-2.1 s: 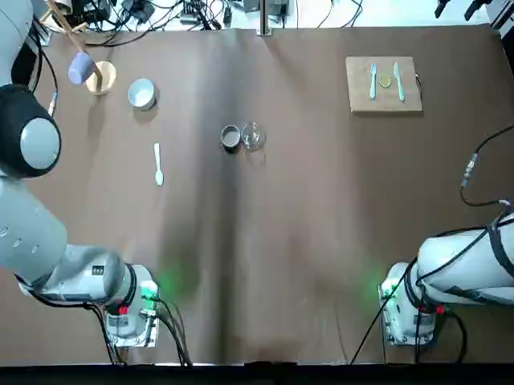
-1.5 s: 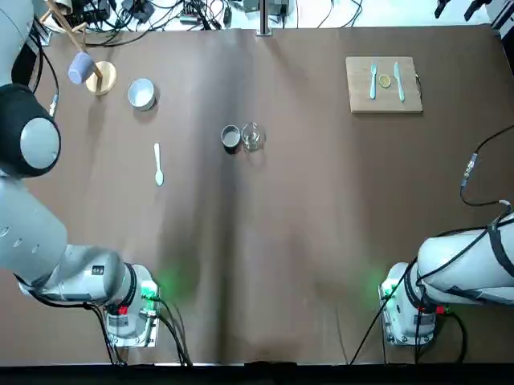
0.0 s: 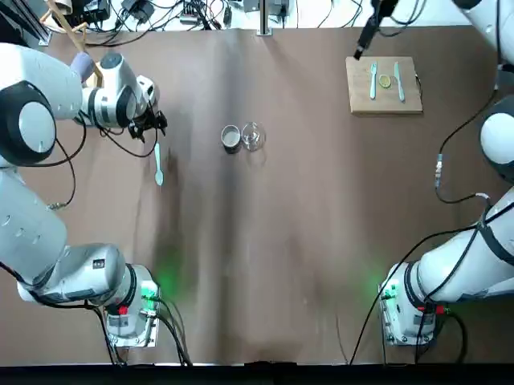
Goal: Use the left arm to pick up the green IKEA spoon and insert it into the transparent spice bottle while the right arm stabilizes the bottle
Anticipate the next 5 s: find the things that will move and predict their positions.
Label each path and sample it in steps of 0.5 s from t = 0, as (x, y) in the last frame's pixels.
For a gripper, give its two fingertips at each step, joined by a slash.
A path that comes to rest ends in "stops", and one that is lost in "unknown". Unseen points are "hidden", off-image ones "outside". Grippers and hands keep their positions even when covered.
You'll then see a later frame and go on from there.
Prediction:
light green plastic spoon: (158, 165) (158, 165) (158, 165) (159, 164) (160, 163) (165, 140) (173, 103) (173, 96) (167, 88) (164, 84) (182, 72)
left gripper: (144, 142)/(165, 135) (149, 153)/(167, 146) (153, 150)/(162, 147) (153, 149)/(161, 146) (153, 148)/(160, 146) (159, 124)/(166, 123) (169, 86)/(175, 84) (169, 80)/(176, 79) (168, 71)/(175, 70) (173, 66)/(178, 65) (190, 54)/(194, 51)
right gripper: (356, 59)/(361, 53) (329, 70)/(332, 84) (296, 99)/(304, 117) (286, 108)/(291, 128) (275, 117)/(278, 140) (269, 122)/(270, 145) (266, 124)/(267, 146) (258, 125)/(259, 148) (252, 127)/(253, 150) (249, 131)/(250, 153) (249, 132)/(250, 154)

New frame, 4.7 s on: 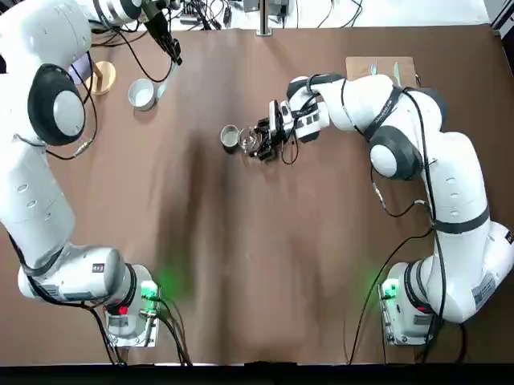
light green plastic spoon: (166, 82) (189, 68) (214, 69) (228, 79) (232, 87) (238, 101) (243, 114) (243, 119) (243, 124) (243, 129) (244, 130)
left gripper: (177, 64)/(181, 62) (197, 48)/(200, 45) (217, 49)/(219, 45) (227, 61)/(229, 55) (229, 72)/(232, 65) (235, 85)/(237, 78) (240, 98)/(243, 91) (240, 104)/(243, 97) (241, 110)/(243, 103) (242, 116)/(244, 109) (240, 120)/(246, 109)

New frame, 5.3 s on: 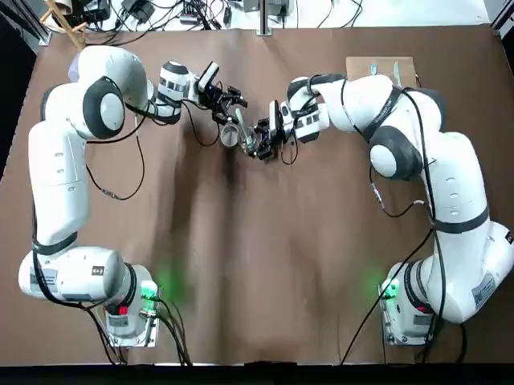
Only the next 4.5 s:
left gripper: (235, 123)/(247, 104) (227, 101)/(238, 82) (204, 70)/(212, 56) (176, 51)/(184, 47) (149, 38)/(166, 43) (131, 29)/(155, 33) (119, 25)/(147, 28) (118, 26)/(144, 29) outside outside
right gripper: (249, 132)/(250, 154) (251, 130)/(251, 152) (261, 123)/(261, 145) (280, 109)/(283, 129) (311, 85)/(316, 99) (347, 63)/(351, 70) (377, 41)/(385, 43) (397, 16)/(418, 16) (412, 15)/(438, 15) (425, 21)/(454, 19)

